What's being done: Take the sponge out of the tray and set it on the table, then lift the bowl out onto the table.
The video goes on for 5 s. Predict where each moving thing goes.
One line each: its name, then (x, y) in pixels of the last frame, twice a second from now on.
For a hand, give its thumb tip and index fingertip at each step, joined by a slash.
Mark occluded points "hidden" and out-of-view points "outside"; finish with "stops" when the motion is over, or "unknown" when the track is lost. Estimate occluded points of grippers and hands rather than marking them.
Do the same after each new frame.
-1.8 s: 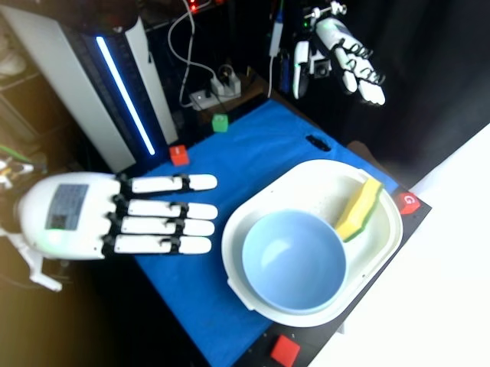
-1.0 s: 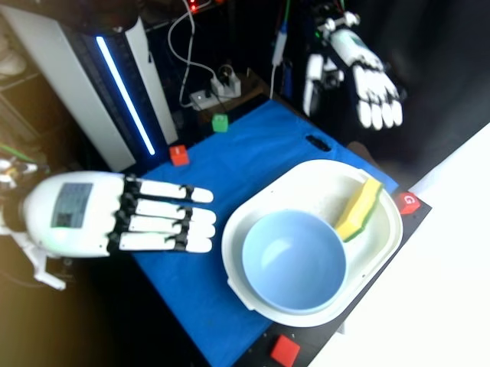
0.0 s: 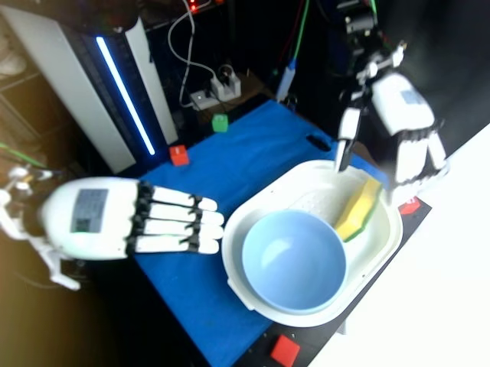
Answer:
yellow and green sponge: (359, 209) (357, 209) (350, 200) (339, 157) (305, 121) (274, 140) (270, 166) (273, 172) stops
left robot hand: (164, 197)/(217, 206) (163, 197)/(215, 204) (167, 195)/(217, 204) (168, 192)/(216, 203) (168, 191)/(215, 205) (167, 193)/(212, 210) (167, 196)/(210, 214) (175, 200)/(221, 212) (191, 205)/(245, 208) (226, 212)/(289, 207) (254, 223)/(316, 223)
right robot hand: (338, 171)/(394, 204) (339, 189)/(377, 219) (344, 186)/(362, 207) (334, 142)/(349, 160) (301, 107)/(311, 123) (269, 109)/(287, 133) (258, 115)/(286, 143) (261, 112)/(298, 135) (271, 109)/(322, 123) (273, 109)/(330, 122) (270, 111)/(325, 127)

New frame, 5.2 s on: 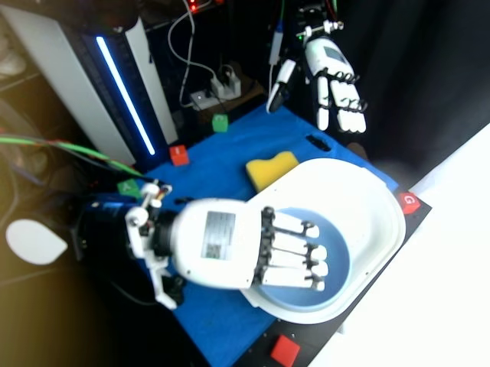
light blue bowl: (299, 259) (300, 260) (301, 260) (298, 265) (280, 271) (282, 249) (257, 224) (222, 206) (195, 200) (198, 205) (200, 206)
white plastic tray: (315, 241) (315, 241) (315, 241) (312, 244) (304, 251) (304, 251) (304, 251) (306, 251) (310, 251) (314, 253) (315, 254)
left robot hand: (260, 228)/(318, 233) (264, 234)/(314, 242) (264, 234)/(303, 243) (264, 233)/(297, 238) (264, 232)/(294, 236) (260, 207)/(293, 209) (236, 179)/(276, 183) (204, 160)/(246, 160) (183, 164)/(215, 158) (176, 149)/(209, 149) (167, 141)/(216, 156)
right robot hand: (269, 112)/(322, 129) (267, 112)/(323, 130) (266, 112)/(322, 132) (265, 114)/(320, 134) (265, 116)/(318, 138) (266, 118)/(316, 140) (266, 118)/(317, 140) (267, 115)/(320, 137) (269, 111)/(325, 131) (269, 111)/(326, 131) (264, 104)/(322, 116)

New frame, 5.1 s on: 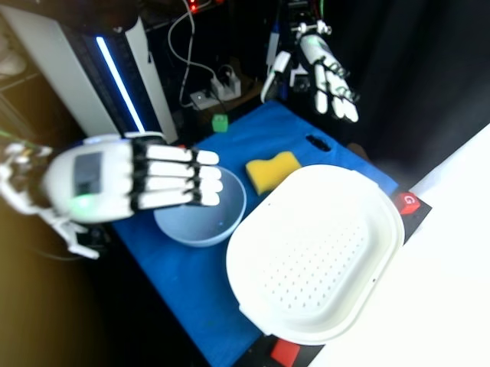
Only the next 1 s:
left robot hand: (165, 140)/(218, 158) (131, 151)/(178, 174) (120, 166)/(161, 191)
right robot hand: (263, 102)/(322, 112) (264, 86)/(334, 85) (276, 76)/(354, 68)

